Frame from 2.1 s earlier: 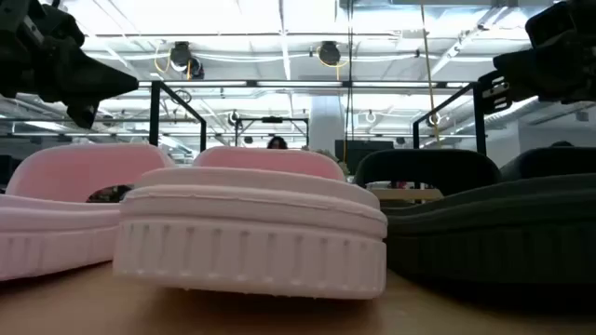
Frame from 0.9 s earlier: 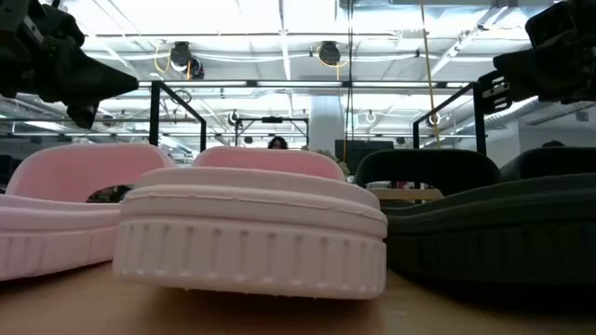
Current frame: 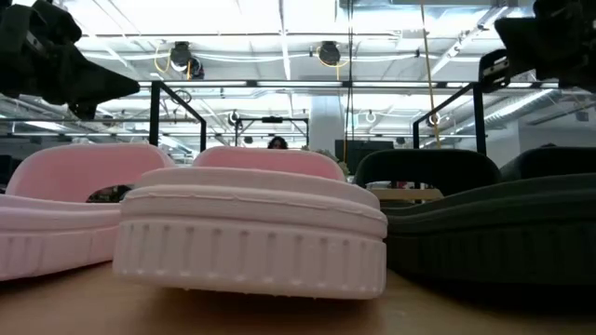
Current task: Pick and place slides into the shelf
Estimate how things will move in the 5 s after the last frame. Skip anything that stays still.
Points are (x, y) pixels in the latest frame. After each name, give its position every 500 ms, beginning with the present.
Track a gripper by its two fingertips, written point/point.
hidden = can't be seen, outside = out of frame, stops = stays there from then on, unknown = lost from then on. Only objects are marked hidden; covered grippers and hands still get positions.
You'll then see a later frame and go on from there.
robot's left gripper: (143, 89)/(142, 87) (144, 82)/(144, 81) (133, 26)/(132, 24) outside outside outside outside (169, 7)/outside (140, 31)/(140, 24) (75, 9)/(73, 1) (18, 5)/outside
robot's right gripper: (496, 64)/(496, 64) (495, 32)/(495, 32) outside outside outside outside outside stops

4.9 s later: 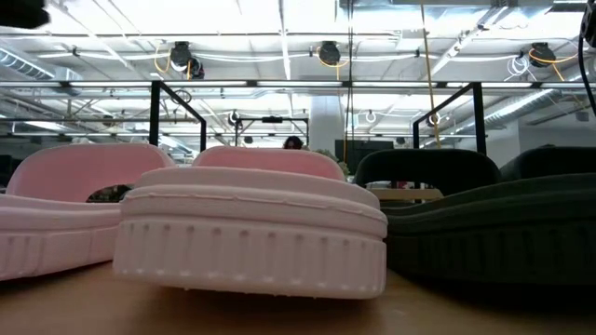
robot's left gripper: (35, 12)/(32, 2) (15, 55)/(13, 47) (20, 94)/(18, 89) (28, 102)/(26, 97) (55, 85)/(54, 80) (58, 74)/(53, 56) outside outside (28, 154)/(25, 147) (15, 157)/(12, 149) (3, 133)/outside

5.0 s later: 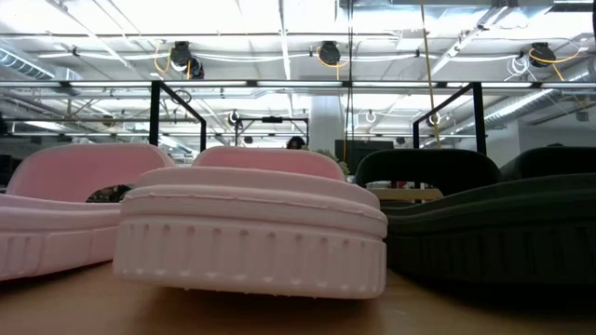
pink slide sandal: (250, 222) (250, 222) (250, 222) (250, 222) (250, 222) (250, 221) (237, 220) stops
robot's left gripper: (3, 133)/outside (43, 138)/(42, 130) (9, 158)/(8, 152) (25, 156)/(26, 148) (22, 196)/(23, 191) (65, 190)/(68, 185) (106, 191)/(111, 187) (112, 213)/(113, 213) (111, 174)/(111, 173) (32, 181)/(32, 180) (48, 143)/(50, 138)

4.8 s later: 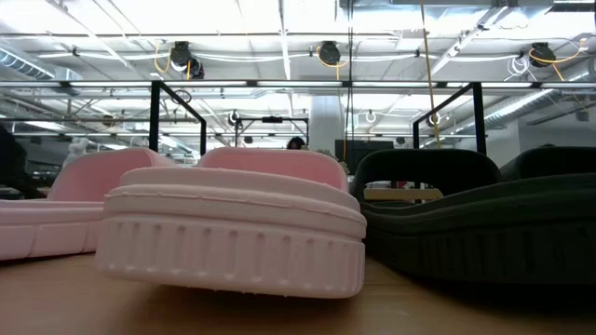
pink slide sandal: (78, 205) (78, 205) (78, 205) (78, 205) (79, 204) (82, 201) (87, 198) (97, 172) (123, 52) (223, 68) (264, 69)
pink slide sandal: (233, 222) (233, 222) (233, 222) (233, 222) (233, 222) (238, 229) (246, 240) (250, 250) (235, 251) (236, 246) (236, 246)
black slide sandal: (484, 220) (484, 220) (484, 220) (484, 220) (484, 220) (488, 221) (494, 222) (500, 224) (511, 226) stops
black slide sandal: (568, 191) (568, 191) (568, 191) (568, 191) (568, 191) (570, 191) (574, 191) (579, 191) (589, 191) stops
robot's left gripper: (25, 164)/(26, 160) (52, 145)/(52, 145) (32, 170)/(40, 155) (75, 172)/(86, 163) (61, 191)/(72, 183) (89, 204)/(102, 199) (115, 202)/(124, 200) (122, 186)/(122, 186) (151, 75)/(151, 75) (231, 78)/(231, 78) (257, 79)/(257, 79)

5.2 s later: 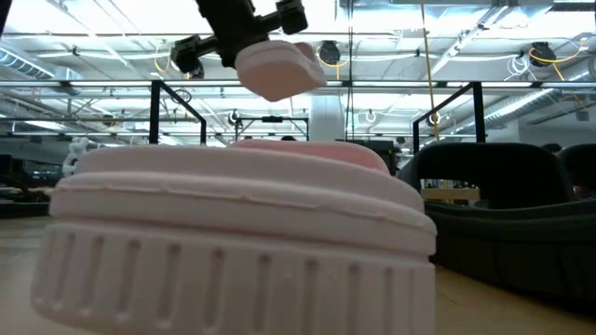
pink slide sandal: (280, 70) (279, 64) (279, 58) (271, 39) (255, 17) (253, 9) (278, 7) (302, 6) (308, 6) (317, 1) (320, 1)
robot's left gripper: (268, 82)/(268, 82) (270, 76)/(270, 76) (271, 70)/(271, 70) (270, 52)/(270, 52) (265, 33)/(265, 33) (265, 25)/(265, 25) (265, 16)/(265, 16) (289, 14)/(289, 14) (290, 16)/(290, 16) (296, 6)/(296, 6) (299, 7)/(299, 7)

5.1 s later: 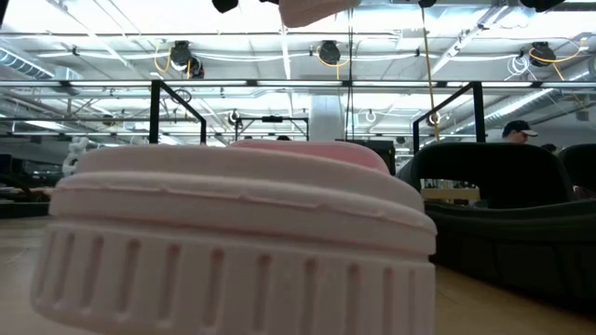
pink slide sandal: (320, 1) (322, 3) (325, 1) (327, 0) (327, 0) (326, 0) (327, 0) (329, 0) (329, 0) (331, 0) (334, 0)
robot's left gripper: (299, 8)/(299, 8) (302, 10)/(302, 10) (303, 2)/(303, 2) outside outside outside outside outside outside outside outside
robot's right gripper: outside outside/(358, 2) (352, 1)/(362, 8) (353, 2)/(362, 9) (352, 0)/(360, 6) outside/(356, 1) (354, 1)/(355, 1) (358, 5)/(358, 5) (363, 6)/(363, 6) (365, 9)/(365, 9) (371, 4)/(371, 4)

